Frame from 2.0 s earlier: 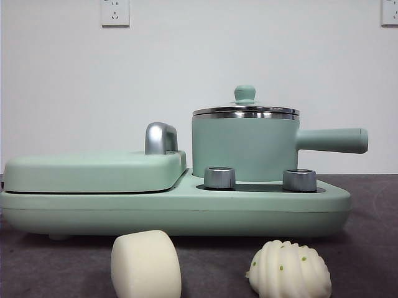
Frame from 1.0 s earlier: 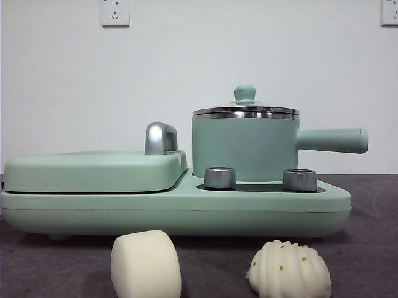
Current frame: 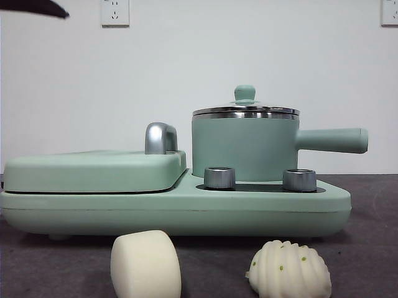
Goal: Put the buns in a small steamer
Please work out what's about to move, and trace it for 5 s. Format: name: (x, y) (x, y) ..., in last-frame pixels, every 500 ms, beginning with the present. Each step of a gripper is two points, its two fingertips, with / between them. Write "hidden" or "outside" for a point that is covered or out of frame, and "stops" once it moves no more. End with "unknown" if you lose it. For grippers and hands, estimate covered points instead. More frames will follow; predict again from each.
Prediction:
glass lid with green knob: (246, 106) (246, 106) (246, 106) (246, 106) (246, 106) (246, 106) (245, 98) (243, 60) (190, 63) (132, 71) (110, 73)
left gripper: (68, 16)/(95, 0) (108, 33)/(141, 0) (149, 52)/(188, 18) (195, 71)/(237, 47) (228, 95)/(272, 83) (236, 104)/(268, 99) (238, 93)/(258, 91) (233, 52)/(255, 48) (184, 54)/(202, 52) (128, 62)/(145, 62) (105, 65)/(122, 65)
right gripper: outside outside outside outside outside outside outside outside outside (205, 41)/(268, 70) (109, 149)/(194, 176)

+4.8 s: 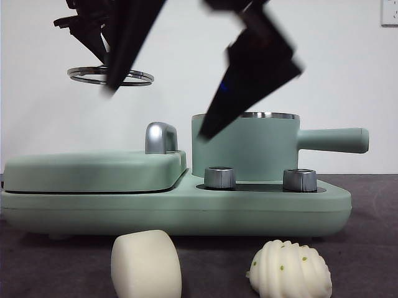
glass lid with green knob: (111, 73) (108, 73) (106, 73) (104, 73) (103, 73) (103, 73) (102, 73) (102, 73) (108, 73) (112, 72) (111, 72)
smooth white bun: (146, 268) (146, 268) (144, 215) (179, 109) (238, 81) hidden hidden hidden hidden hidden hidden
left gripper: (107, 65)/(124, 65) (103, 65)/(120, 65) (100, 65)/(118, 65) (98, 65)/(116, 65) (98, 65)/(116, 65) (98, 65)/(116, 65) (97, 65)/(115, 65) (97, 65)/(115, 65) (103, 64)/(121, 65) (107, 64)/(125, 64) (106, 64)/(124, 64)
right gripper: (109, 93)/(201, 138) (110, 217)/(185, 221) (115, 234)/(171, 216) (164, 114)/(200, 104) (226, 113)/(251, 108) (219, 142)/(250, 140) (220, 117)/(257, 120) outside (247, 156)/(344, 162) (239, 209)/(335, 211) (251, 261)/(328, 254)

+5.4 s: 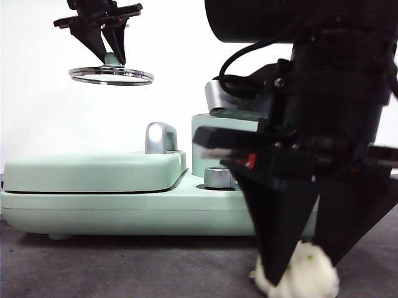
glass lid with green knob: (111, 73) (112, 73) (113, 73) (113, 73) (113, 73) (122, 72) (159, 69) (218, 59) (249, 79) (241, 99) (244, 104)
ridged bun with green specks: (296, 273) (280, 158) (267, 92) hidden hidden hidden hidden hidden hidden hidden hidden
left gripper: (106, 64)/(124, 65) (107, 64)/(125, 65) (108, 64)/(126, 65) (108, 64)/(126, 65) (108, 64)/(126, 65) (117, 64)/(135, 64) (152, 59)/(172, 59) (207, 45)/(230, 44) (238, 66)/(262, 64) (233, 89)/(255, 87) (236, 99)/(257, 97)
right gripper: (274, 285)/(327, 267) (262, 160)/(301, 151) (253, 111)/(281, 109) (250, 140)/(280, 138) (251, 116)/(284, 116) (256, 83)/(288, 85) outside outside outside outside outside

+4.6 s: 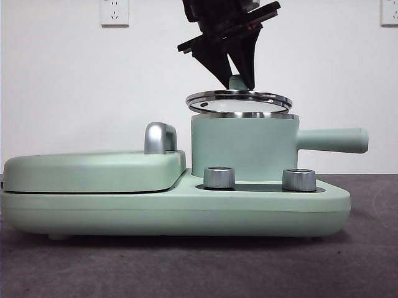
glass lid with green knob: (239, 101) (244, 105) stops
left gripper: (230, 91)/(252, 89) (236, 100)/(258, 98) (229, 103)/(277, 93) outside outside outside outside outside outside outside outside

